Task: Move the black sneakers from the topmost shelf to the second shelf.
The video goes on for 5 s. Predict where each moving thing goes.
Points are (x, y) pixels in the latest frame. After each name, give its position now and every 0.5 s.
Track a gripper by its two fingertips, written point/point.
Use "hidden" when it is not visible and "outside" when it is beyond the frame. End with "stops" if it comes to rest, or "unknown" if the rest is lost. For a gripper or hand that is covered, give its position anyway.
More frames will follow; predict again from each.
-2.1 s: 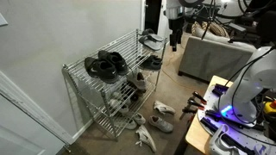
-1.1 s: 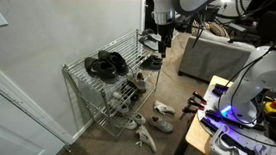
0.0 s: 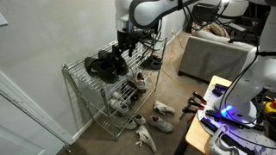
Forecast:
black sneaker: (101, 70) (101, 70) (101, 70) (101, 70) (101, 70) (102, 70) (103, 70) (112, 64) (121, 58) (131, 53) (156, 68)
black sneaker: (114, 62) (114, 62) (114, 62) (114, 62) (114, 62) (114, 62) (113, 62) (123, 56) (132, 49) (142, 44) (161, 57)
gripper: (130, 57)/(119, 62) (121, 62)/(110, 69) (114, 56)/(103, 63) (116, 54)/(105, 60) (119, 59)/(109, 66) (119, 63)/(112, 68) (116, 66)/(114, 68) (118, 62)/(116, 63) (123, 53)/(121, 54) (142, 47)/(140, 48) (169, 59)/(168, 62)

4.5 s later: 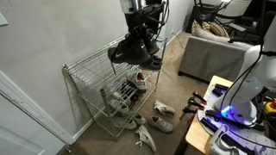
black sneaker: (129, 53) (154, 67) (170, 76) (171, 78) (170, 81) (169, 95) (160, 102) (148, 100) (140, 98) (139, 98) (132, 99)
black sneaker: (141, 43) (160, 56) (172, 65) (173, 67) (172, 70) (170, 84) (163, 91) (154, 91) (147, 89) (146, 90) (140, 91)
gripper: (141, 47)/(139, 48) (167, 59)/(166, 61) (176, 65)/(175, 67) (176, 67)/(175, 69) (175, 70)/(175, 72) (176, 85)/(176, 87) (166, 94)/(165, 96) (157, 94)/(156, 96) (149, 92)/(147, 94) (149, 92)/(147, 94) (142, 96)/(141, 97)

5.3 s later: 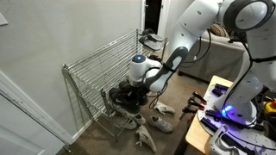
black sneaker: (125, 100) (120, 97) (115, 94) (110, 91) (110, 91) (110, 92) (110, 93) (110, 93) (112, 92) (110, 89) (112, 92)
black sneaker: (134, 93) (129, 90) (124, 87) (120, 85) (120, 85) (120, 86) (120, 86) (120, 87) (122, 86) (121, 84) (122, 86)
gripper: (135, 97)/(134, 98) (129, 98)/(127, 99) (124, 94)/(122, 95) (121, 91)/(119, 92) (121, 91)/(119, 92) (122, 91)/(120, 92) (122, 92)/(120, 93) (122, 95)/(120, 96) (123, 94)/(121, 95) (121, 90)/(119, 91) (121, 90)/(119, 91)

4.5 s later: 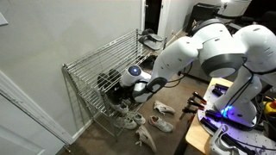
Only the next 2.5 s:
black sneaker: (110, 89) (112, 92) (113, 94) stops
black sneaker: (121, 84) (122, 86) (123, 88) stops
gripper: (121, 90)/(119, 91) (121, 90)/(119, 91) (124, 89)/(116, 92) (126, 89)/(116, 94) (128, 90)/(119, 95) (134, 93)/(125, 99)

